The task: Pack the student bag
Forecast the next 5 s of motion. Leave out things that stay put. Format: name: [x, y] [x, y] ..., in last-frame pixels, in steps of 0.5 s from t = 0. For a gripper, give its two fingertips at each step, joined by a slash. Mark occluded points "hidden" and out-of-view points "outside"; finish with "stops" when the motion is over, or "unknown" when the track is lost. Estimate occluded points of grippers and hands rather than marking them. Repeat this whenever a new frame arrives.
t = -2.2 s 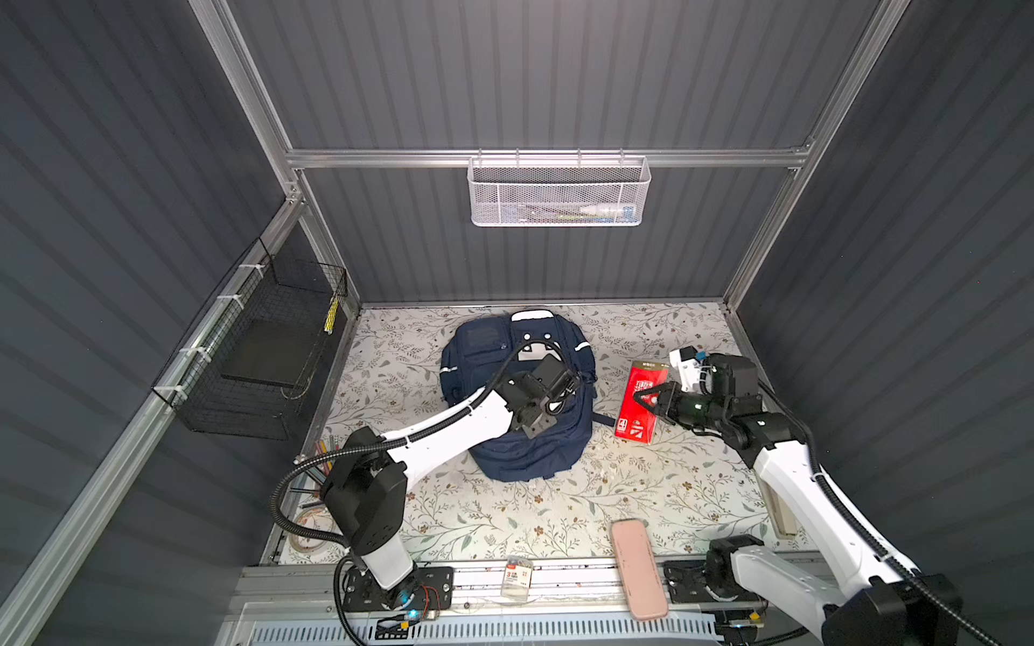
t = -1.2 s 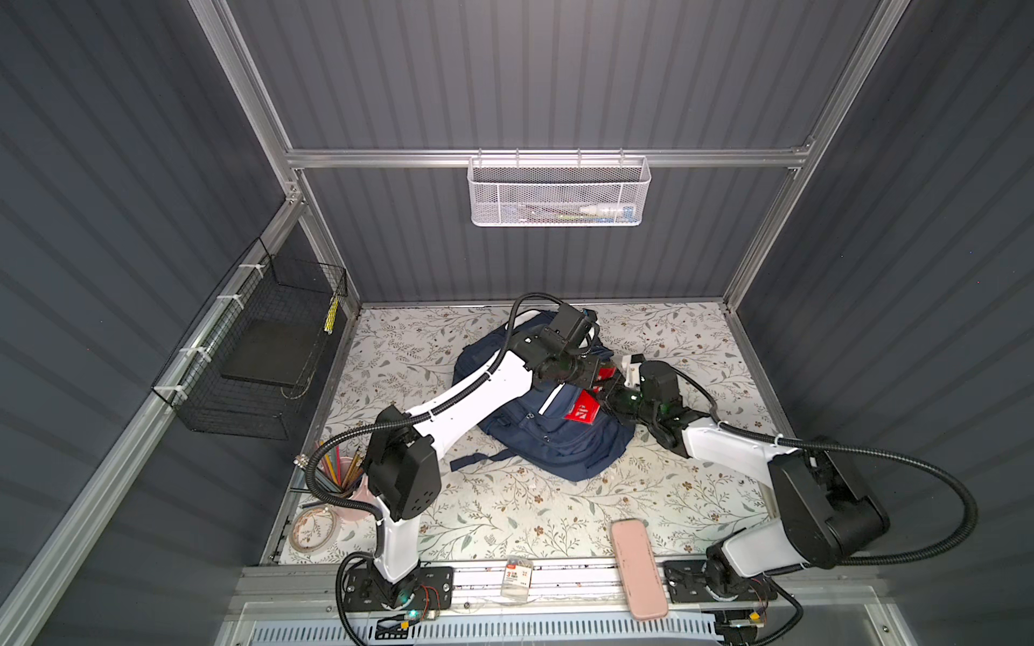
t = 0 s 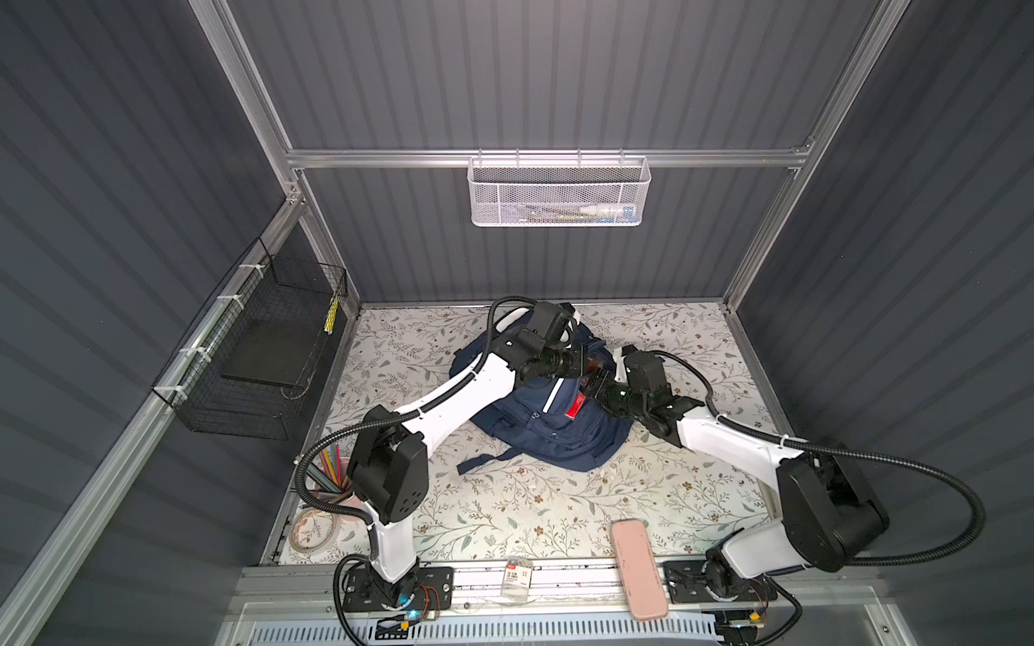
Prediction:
left gripper: [585, 359]/[583, 368] [583, 361]/[581, 371] [587, 357]/[586, 367] [559, 353]/[560, 365] [532, 367]/[534, 379] [522, 391]/[525, 399] [520, 395]/[522, 404] stops
right gripper: [588, 388]/[590, 397] [587, 391]/[589, 401] [594, 390]/[593, 402] [619, 399]/[614, 415] [598, 417]/[593, 432] [541, 434]/[540, 446] [535, 431]/[534, 442] [533, 430]/[533, 439] [534, 430]/[534, 439] [556, 435]/[556, 445] [566, 440]/[566, 449]

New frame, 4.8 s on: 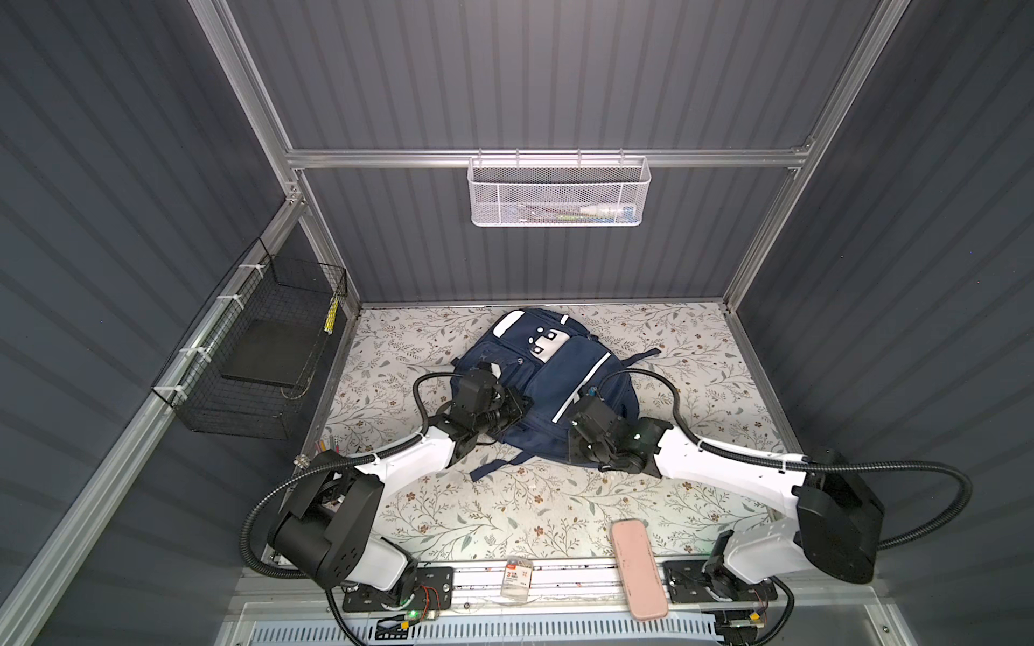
navy blue backpack: [546, 386] [539, 390] [531, 393] [519, 394] stops
left gripper: [522, 404]/[523, 412] [509, 397]/[512, 405] [496, 390]/[500, 398] [483, 407]/[488, 415] [488, 419]/[491, 427] stops
right gripper: [572, 439]/[572, 449] [556, 441]/[558, 450] [541, 442]/[543, 450] [514, 438]/[517, 446] [518, 440]/[521, 448] [527, 441]/[530, 449] [522, 438]/[525, 446] [518, 435]/[521, 443] [511, 432]/[514, 440] [504, 421]/[507, 429] [511, 422]/[514, 430]

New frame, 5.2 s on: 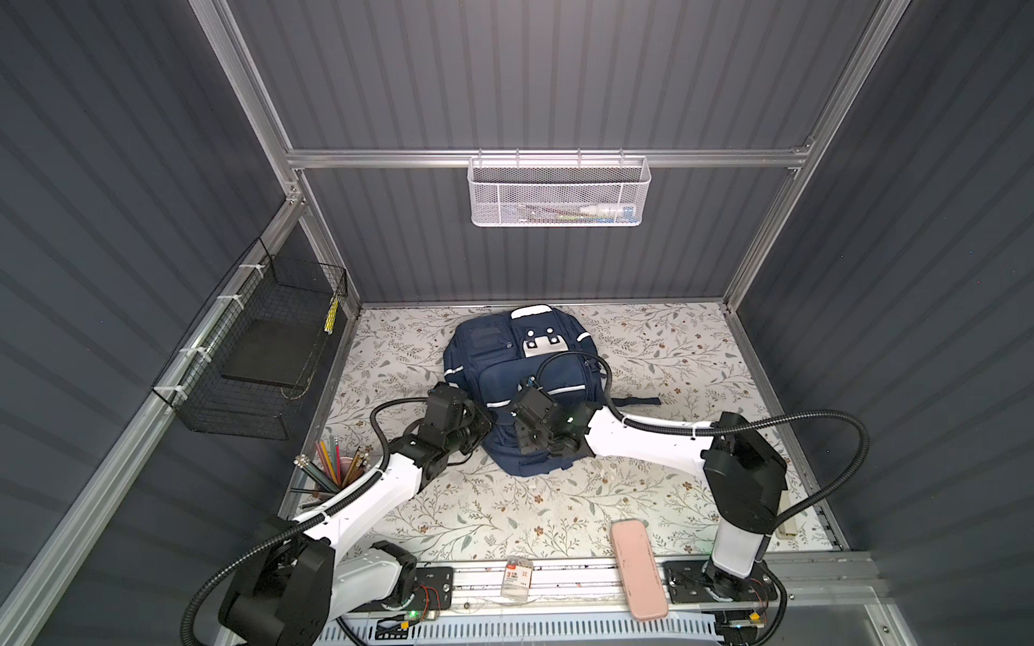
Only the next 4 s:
left gripper: [488, 417]/[491, 425] [485, 415]/[488, 423] [481, 405]/[484, 413] [472, 392]/[476, 400] [473, 400]/[477, 408] [488, 411]/[492, 419] [495, 411]/[498, 419] [484, 392]/[488, 404] [467, 371]/[472, 391]
right gripper: [517, 428]/[520, 436] [564, 422]/[567, 430] [574, 424]/[578, 432] [541, 439]/[545, 447] [518, 433]/[521, 441] [536, 431]/[539, 439] [556, 422]/[559, 430] [594, 403]/[596, 417] [632, 386]/[632, 407]

